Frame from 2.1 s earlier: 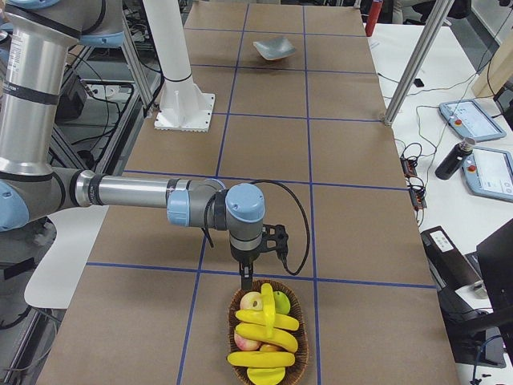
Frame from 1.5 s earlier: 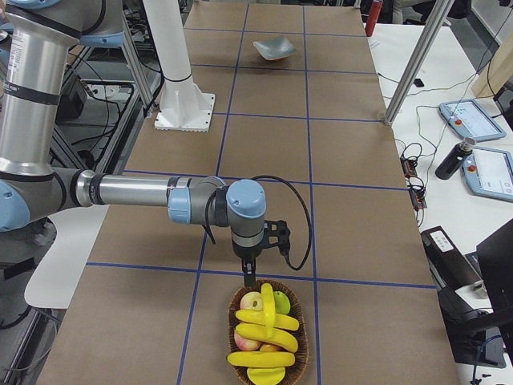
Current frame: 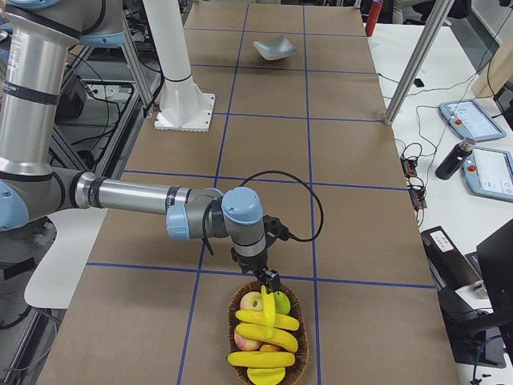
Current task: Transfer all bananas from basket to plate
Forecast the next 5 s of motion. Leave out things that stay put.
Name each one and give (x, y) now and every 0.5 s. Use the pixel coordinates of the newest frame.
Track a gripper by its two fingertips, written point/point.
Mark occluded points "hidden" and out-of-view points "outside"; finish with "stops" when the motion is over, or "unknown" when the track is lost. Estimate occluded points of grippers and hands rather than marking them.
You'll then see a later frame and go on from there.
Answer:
yellow banana: (269, 309) (269, 310) (269, 311) (271, 316) (275, 310) (280, 298) (285, 287) (298, 254) (313, 212) (324, 168) (318, 120)
robot's left gripper: outside outside outside outside outside outside outside outside outside (312, 6)/(307, 9) (309, 26)/(309, 26)
robot's right gripper: (248, 274)/(269, 291) (249, 293)/(276, 306) (261, 296)/(285, 307) (267, 303)/(280, 309) (272, 299)/(283, 304) (276, 293)/(287, 298) (281, 273)/(293, 278) (302, 251)/(313, 258) (320, 213)/(330, 221) (329, 158)/(336, 165) (320, 111)/(325, 117)

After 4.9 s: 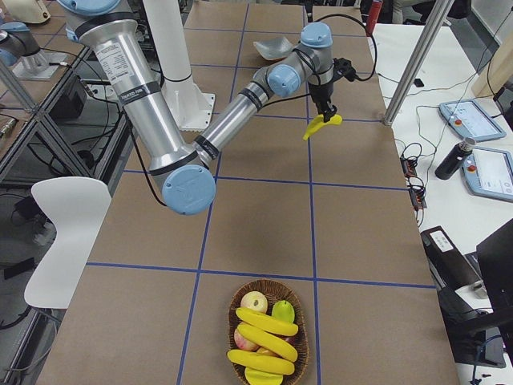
yellow banana: (319, 124) (310, 94) (304, 84) (299, 76) (296, 70) (293, 65) (292, 63) (291, 62) (291, 56) (290, 49) (285, 42)
robot's left gripper: (310, 24)/(309, 24) (301, 43)/(307, 42) (295, 54)/(304, 52) (293, 57)/(305, 54) (296, 56)/(309, 52) (294, 58)/(307, 55) (292, 60)/(304, 57) (294, 61)/(301, 59) (295, 60)/(300, 58) (299, 51)/(304, 49) (286, 41)/(289, 40)
robot's right gripper: (322, 115)/(327, 122) (308, 87)/(313, 92) (298, 72)/(303, 75) (294, 69)/(299, 71) (290, 64)/(295, 67) (288, 60)/(293, 63) (288, 57)/(293, 60) (288, 55)/(293, 57) (286, 52)/(293, 56) (286, 51)/(297, 62) (307, 81)/(316, 96)

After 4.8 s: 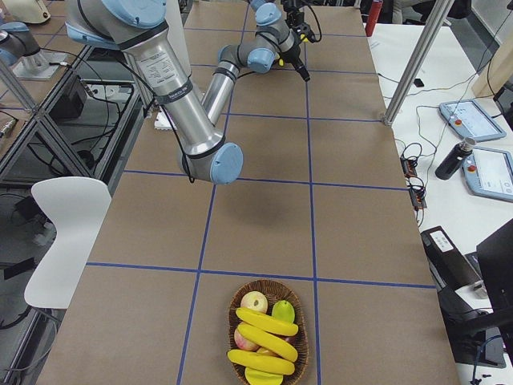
yellow banana: (290, 45) (276, 38) (276, 36) (277, 35) (277, 37) (277, 42) (277, 49) stops
robot's left gripper: (293, 44)/(297, 42) (278, 38)/(281, 37) (278, 33)/(280, 33) (279, 34)/(281, 34) (280, 36)/(282, 37) (279, 36)/(282, 37) (279, 34)/(283, 34) (281, 31)/(284, 30) stops
robot's right gripper: (299, 67)/(308, 81) (315, 105)/(324, 120) (322, 139)/(336, 154) (326, 156)/(341, 172) (326, 157)/(342, 173) (327, 155)/(342, 171) (326, 156)/(342, 172) (318, 192)/(333, 211) (294, 256)/(305, 283) (281, 296)/(288, 327) (281, 300)/(284, 330)

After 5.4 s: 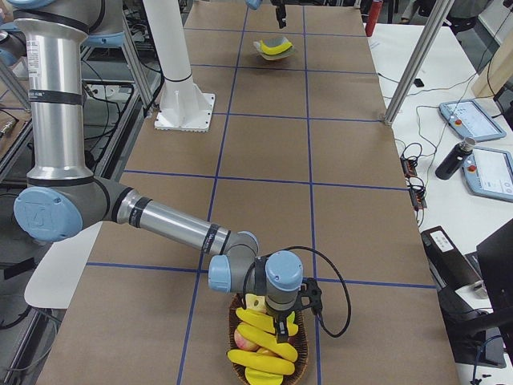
yellow banana: (267, 322) (267, 321) (268, 320) (268, 319) (268, 319) (271, 316) (279, 310) (289, 290) (301, 248) (308, 197) (316, 146)
robot's left gripper: (281, 30)/(283, 29) (281, 30)/(283, 29) (281, 30)/(283, 29) (281, 31)/(283, 29) (282, 30)/(284, 29) (282, 30)/(284, 29) (282, 30)/(284, 29) (282, 30)/(284, 29) (285, 31)/(287, 29) (296, 34)/(296, 30) (297, 42)/(295, 36)
robot's right gripper: (275, 305)/(279, 335) (271, 310)/(275, 333) (272, 314)/(275, 326) (271, 309)/(275, 328) (270, 311)/(274, 329) (272, 314)/(274, 326) (279, 307)/(282, 318) (289, 290)/(292, 301) (306, 250)/(309, 261) (328, 199)/(330, 210) (328, 144)/(328, 153)

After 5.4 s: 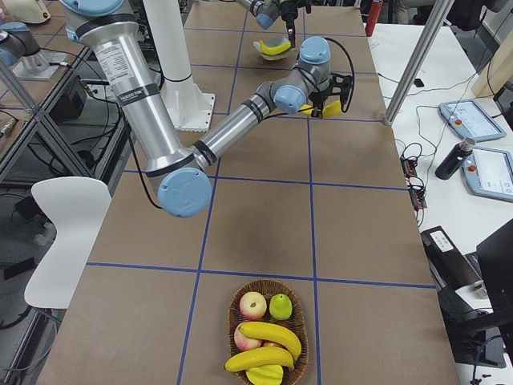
yellow banana: (321, 110) (303, 89) (290, 72) (286, 66) (281, 60) (280, 56) (279, 52) (277, 49) stops
robot's left gripper: (292, 50)/(290, 43) (282, 60)/(279, 52) (277, 64)/(273, 56) (272, 68)/(268, 60) (270, 69)/(267, 63) (269, 69)/(268, 66) (272, 67)/(271, 65) (270, 54)/(271, 53) (267, 47)/(269, 48) (268, 47)/(271, 47) (269, 42)/(273, 41)
robot's right gripper: (321, 109)/(319, 117) (302, 81)/(301, 89) (285, 71)/(284, 79) (280, 61)/(279, 69) (279, 58)/(279, 66) (283, 52)/(282, 69) (297, 64)/(295, 85) (315, 109)/(312, 129) (317, 149)/(318, 169) (317, 172)/(319, 193) (312, 206)/(316, 230)

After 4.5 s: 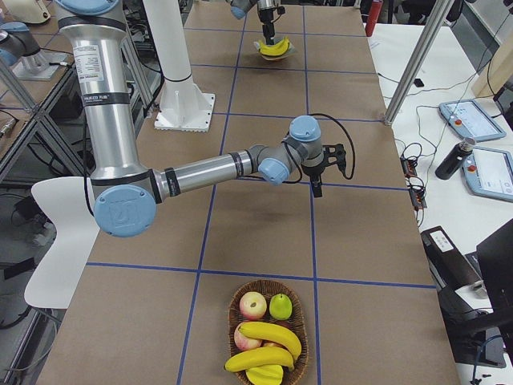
yellow banana: (273, 335) (273, 335) (273, 335) (273, 335) (273, 336) (274, 335) (285, 319) (306, 289) (312, 240) (307, 177) (303, 114)
robot's left gripper: (268, 47)/(271, 47) (270, 42)/(273, 41) (272, 41)/(276, 40) (274, 42)/(277, 40) (274, 42)/(277, 40) (275, 41)/(277, 39) (275, 42)/(277, 40) (276, 43)/(279, 41) (279, 46)/(282, 43) (284, 49)/(286, 45) (289, 50)/(289, 44)
robot's right gripper: (317, 173)/(319, 195) (311, 210)/(316, 234) (299, 270)/(307, 298) (283, 311)/(290, 341) (274, 327)/(279, 356) (277, 329)/(280, 343) (282, 328)/(286, 341) (309, 301)/(312, 314) (323, 212)/(323, 222) (317, 138)/(315, 147) (306, 93)/(303, 101)

